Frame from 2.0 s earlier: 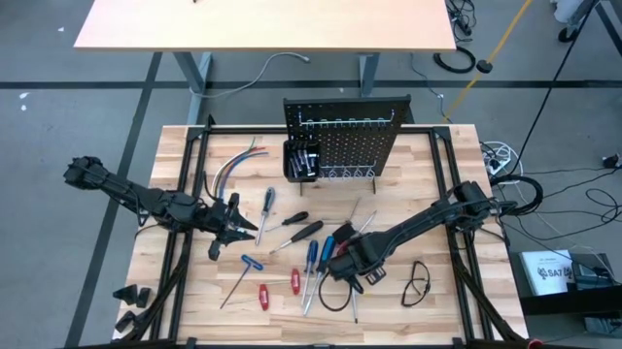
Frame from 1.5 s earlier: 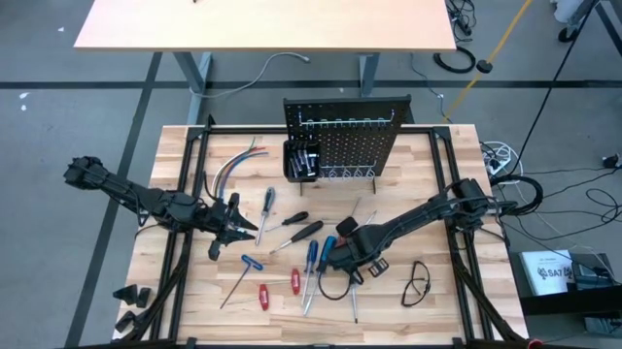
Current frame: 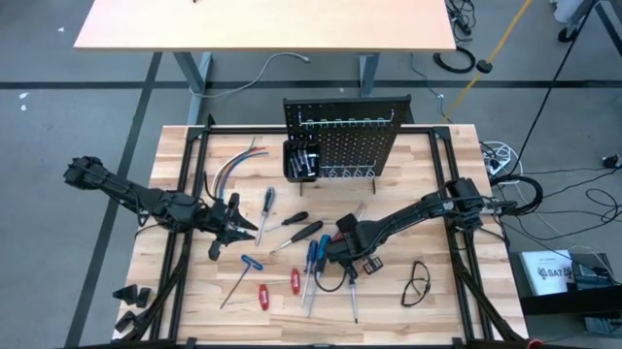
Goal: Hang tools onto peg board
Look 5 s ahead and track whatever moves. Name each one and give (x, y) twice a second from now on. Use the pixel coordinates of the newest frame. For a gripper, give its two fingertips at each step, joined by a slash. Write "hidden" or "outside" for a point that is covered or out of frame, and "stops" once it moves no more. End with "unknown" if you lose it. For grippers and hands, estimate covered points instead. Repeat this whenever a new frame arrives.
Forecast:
robot's left gripper: (258, 229)/(255, 238) (258, 230)/(255, 238) (259, 227)/(256, 235) (259, 226)/(256, 235) (259, 226)/(256, 235) (259, 227)/(256, 235) (259, 227)/(256, 235) (261, 224)/(259, 232) (270, 215)/(271, 223) (284, 214)/(283, 221) (275, 222)/(274, 230)
robot's right gripper: (360, 249)/(358, 246) (364, 253)/(363, 251) (309, 211)/(309, 209) (304, 163)/(306, 161) (303, 159)/(311, 151) (300, 182)/(308, 172) (317, 251)/(321, 240) (330, 272)/(334, 262) (321, 269)/(322, 258) (296, 244)/(297, 234) (292, 224)/(293, 215)

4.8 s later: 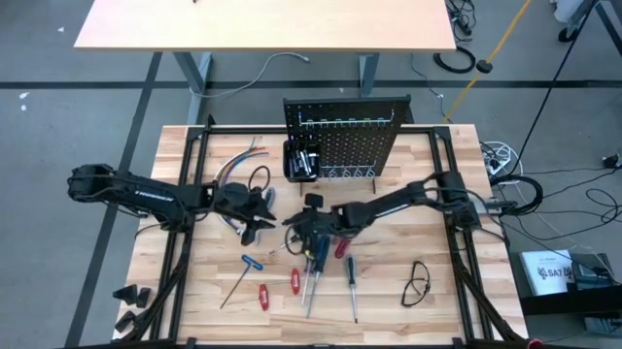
small black screwdriver: (290, 221) (290, 221) (290, 220) (289, 226) (289, 232) (293, 234) (295, 234) (295, 234) (294, 231) (279, 222) (278, 227)
robot's left gripper: (275, 220)/(275, 228) (275, 227)/(274, 234) (276, 227)/(275, 235) (280, 229)/(278, 237) (289, 231)/(287, 239) (301, 231)/(299, 245) (303, 226)/(301, 241) (303, 229)/(301, 237) (302, 232)/(301, 238) (292, 228)/(292, 234) (272, 220)/(269, 226)
robot's right gripper: (294, 230)/(295, 220) (298, 219)/(300, 210) (300, 224)/(301, 217) (303, 228)/(304, 221) (304, 238)/(305, 231) (312, 236)/(313, 229) (310, 236)/(311, 229) (310, 237)/(312, 230) (316, 240)/(318, 227) (326, 234)/(330, 220) (298, 244)/(298, 242)

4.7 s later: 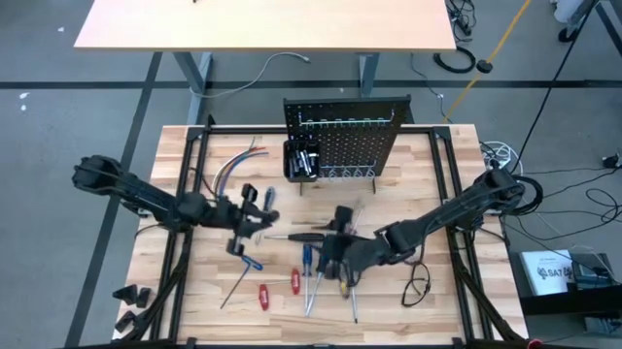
small black screwdriver: (270, 217) (284, 234) (293, 247) (296, 251) (296, 243) (286, 211) (272, 168) (276, 160) (284, 166) (288, 168) (285, 163)
robot's left gripper: (273, 218)/(272, 224) (285, 228)/(282, 234) (297, 258)/(293, 263) (301, 261)/(297, 267) (305, 264)/(302, 269) (295, 210)/(295, 215) (282, 160)/(284, 162) (288, 157)/(291, 158) (298, 167)/(300, 169) (298, 169)/(301, 171) (293, 158)/(295, 160)
robot's right gripper: (307, 245)/(309, 231) (296, 252)/(296, 251) (297, 258)/(297, 258) (295, 252)/(295, 252) (294, 240)/(294, 240) (318, 218)/(318, 218) (321, 219)/(321, 219) stops

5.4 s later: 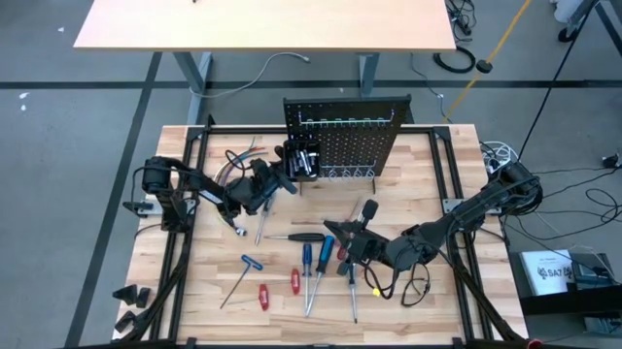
small black screwdriver: (283, 158) (285, 156) (280, 160) (288, 191) (318, 200) (324, 204) (320, 228) stops
robot's left gripper: (295, 155)/(298, 156) (296, 152)/(299, 154) (287, 154)/(290, 156) (294, 186)/(297, 190) (319, 190)/(322, 194) (323, 195)/(325, 199) (322, 220)/(323, 225) stops
robot's right gripper: (325, 221)/(325, 221) (325, 221)/(325, 221) (344, 207)/(344, 207) (351, 209)/(351, 209) (349, 206)/(349, 206) (351, 208)/(351, 208) (335, 221)/(335, 221) (326, 246)/(325, 230) (320, 244)/(320, 225) (317, 241)/(317, 225) (316, 236)/(316, 228)

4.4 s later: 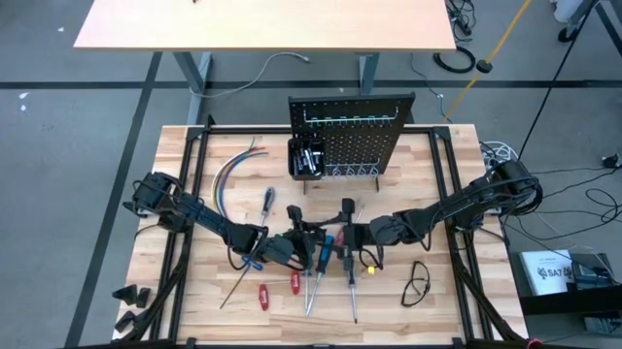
small black screwdriver: (318, 231) (318, 227) (321, 219) (332, 194) (341, 171) (339, 167) (331, 164) (330, 164) (328, 167) stops
robot's left gripper: (325, 223)/(326, 228) (325, 223)/(326, 227) (316, 215)/(318, 225) (285, 199)/(290, 210) (267, 183)/(273, 194) (271, 187)/(277, 198) (272, 192)/(277, 203) stops
robot's right gripper: (317, 242)/(317, 224) (316, 236)/(316, 228) (324, 217)/(326, 210) (350, 184)/(353, 179) (348, 165)/(351, 160) (337, 163)/(340, 158) (331, 160)/(335, 155) (328, 162)/(331, 157) (323, 163)/(327, 158) (316, 165)/(320, 160) (315, 167)/(321, 157)

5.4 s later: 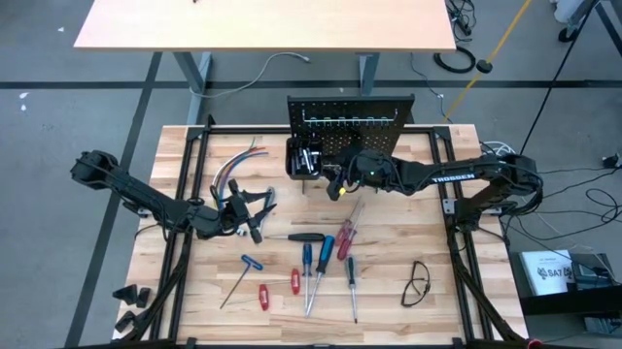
robot's left gripper: (272, 193)/(277, 204) (272, 194)/(277, 205) (272, 193)/(277, 204) (272, 195)/(277, 206) (272, 195)/(277, 206) (272, 195)/(277, 206) (275, 202)/(279, 214) (279, 236)/(278, 247) (284, 238)/(284, 249) (284, 232)/(284, 243) (286, 238)/(285, 240)
robot's right gripper: (317, 168)/(322, 158) (326, 175)/(328, 171) (306, 198)/(306, 198) (297, 189)/(297, 189) (304, 169)/(304, 169) (301, 178)/(301, 178) (316, 216)/(316, 216) (321, 243)/(321, 243) (323, 256)/(322, 247) (324, 259)/(324, 246) (330, 258)/(331, 245)

